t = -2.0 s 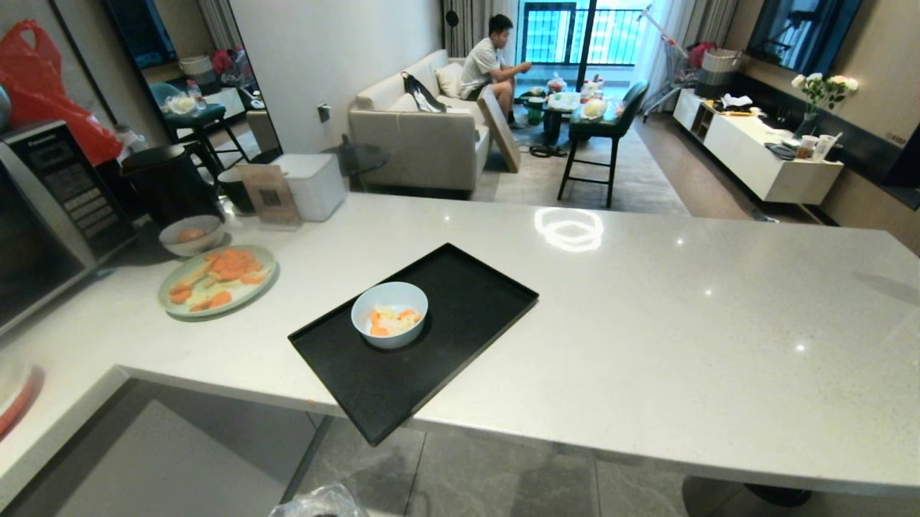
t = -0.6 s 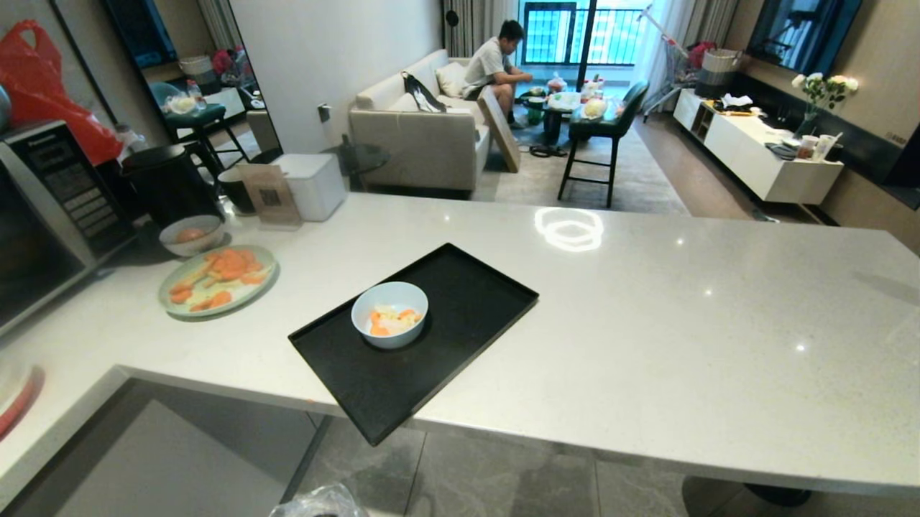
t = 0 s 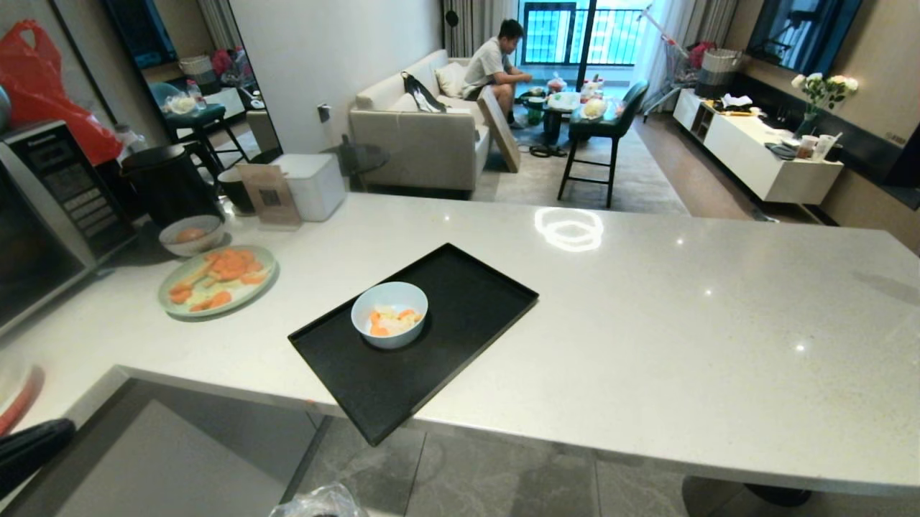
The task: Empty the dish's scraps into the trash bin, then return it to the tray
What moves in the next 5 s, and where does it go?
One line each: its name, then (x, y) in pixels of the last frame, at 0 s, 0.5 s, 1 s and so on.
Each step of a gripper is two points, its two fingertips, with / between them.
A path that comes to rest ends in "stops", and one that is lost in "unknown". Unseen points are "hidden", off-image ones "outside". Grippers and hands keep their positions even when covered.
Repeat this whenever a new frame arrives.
robot's left gripper: (78, 423)/(81, 424) (199, 315)/(202, 317) (280, 269)/(323, 283) (306, 272)/(360, 283) (287, 293)/(345, 302) (301, 296)/(360, 308) (308, 302)/(367, 317) (309, 300)/(367, 315) (311, 300)/(369, 315) (312, 305)/(369, 321) (313, 308)/(369, 323)

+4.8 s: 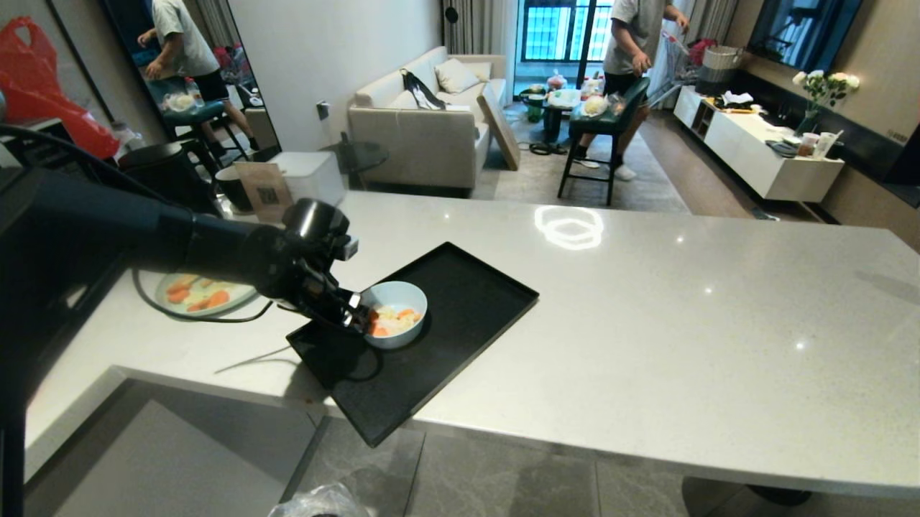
light blue bowl: (390, 314) (384, 316) (372, 321) (365, 326) (359, 335) (334, 346) (267, 355) (142, 395) (124, 463) (114, 485) (105, 500)
black rectangular tray: (411, 336) (411, 336) (408, 341) (402, 350) stops
robot's left gripper: (313, 307)/(369, 323) (324, 312)/(362, 323) (340, 322)/(341, 323) (333, 324)/(335, 324) (331, 326)/(332, 326) (308, 327)/(310, 328) (235, 338)/(237, 339) (95, 384)/(98, 384) (68, 473)/(71, 473) (52, 512)/(56, 512) (45, 515)/(48, 515)

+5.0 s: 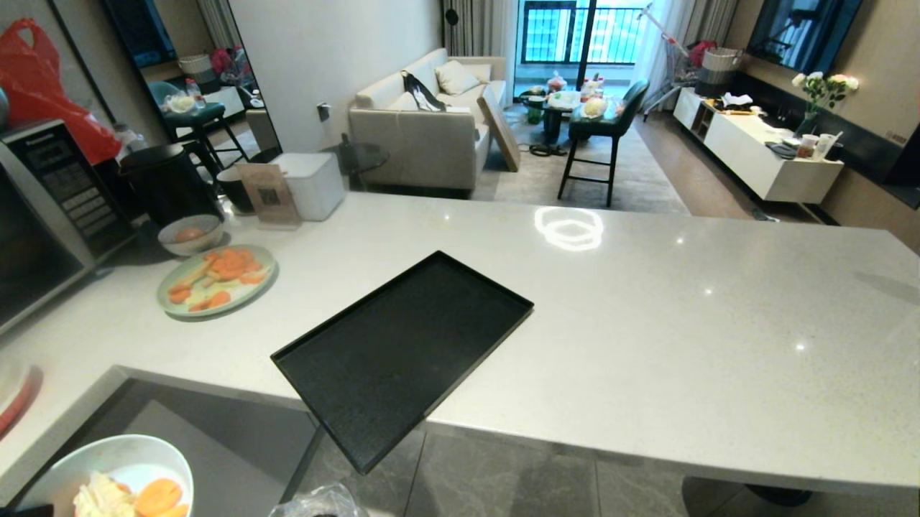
light blue bowl: (105, 500) (103, 504) (101, 508) (96, 516) (93, 516) (92, 516) (92, 516) (93, 516) (93, 516) (97, 516) hidden
black rectangular tray: (400, 353) (402, 345) (404, 336) (410, 298) (413, 287) (414, 280) (414, 280) (414, 280) (413, 267) (407, 236) (401, 199)
robot's left gripper: (45, 515)/(48, 515) outside outside outside outside outside outside outside outside outside outside

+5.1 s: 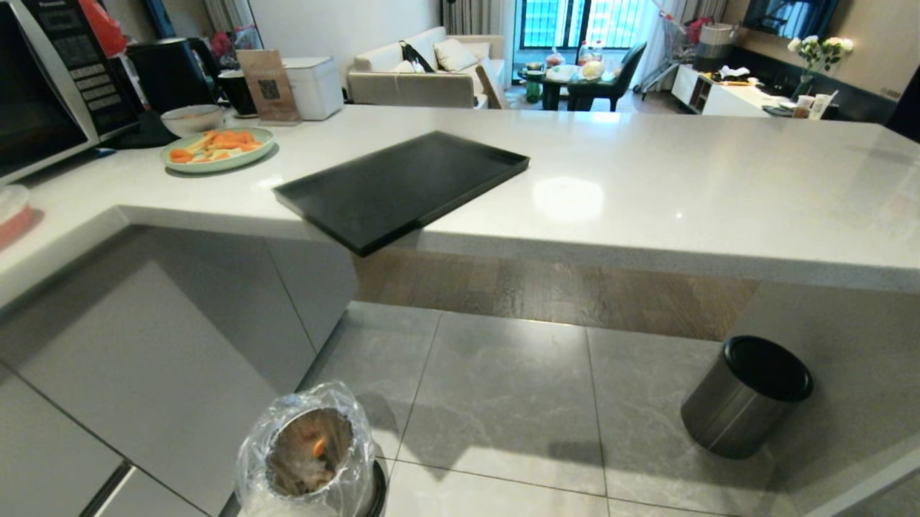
black rectangular tray: (400, 188) (390, 142) (390, 136) (390, 132) (390, 132) (390, 132) (390, 132) (392, 132) (433, 129) (581, 127) (672, 131)

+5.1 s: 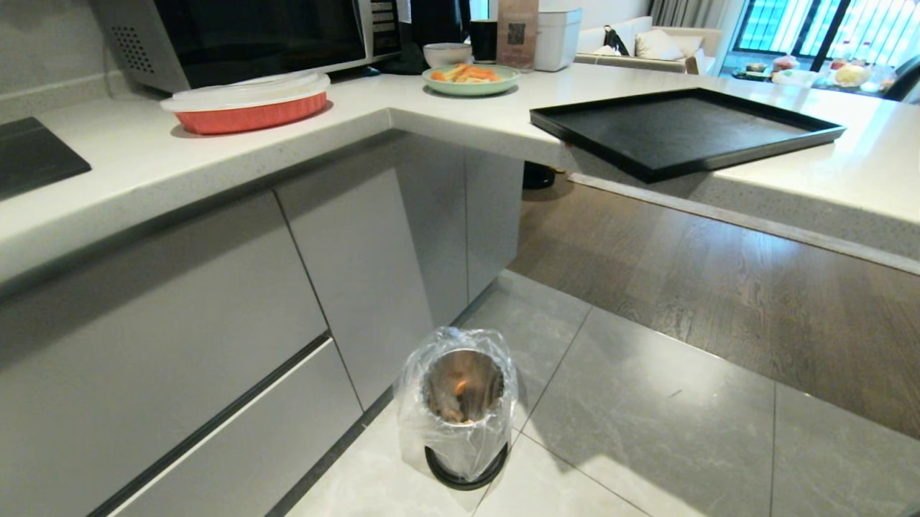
black rectangular tray: (681, 132) (681, 132) (681, 132) (683, 130) (685, 127) (689, 123) (724, 88) (777, 39) (879, 10) hidden hidden

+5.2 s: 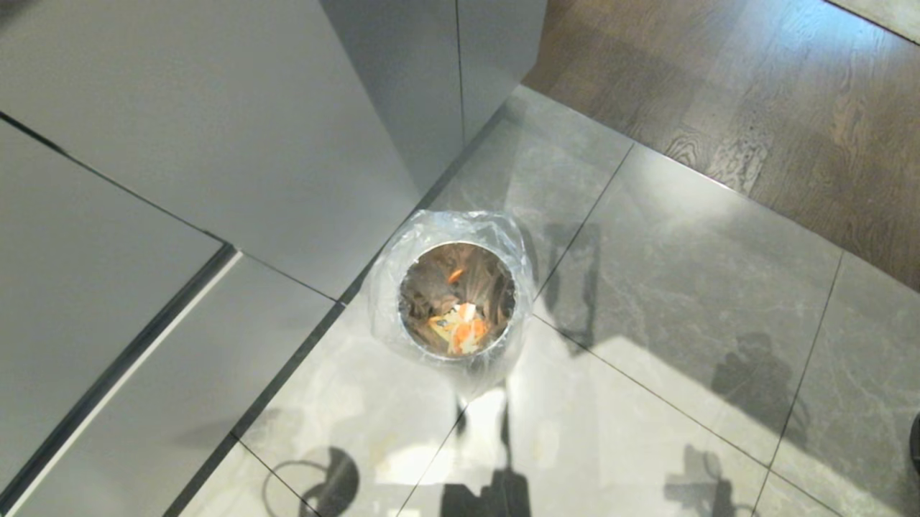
robot's left gripper: outside outside outside outside outside outside (135, 512)/(136, 516) outside outside outside outside

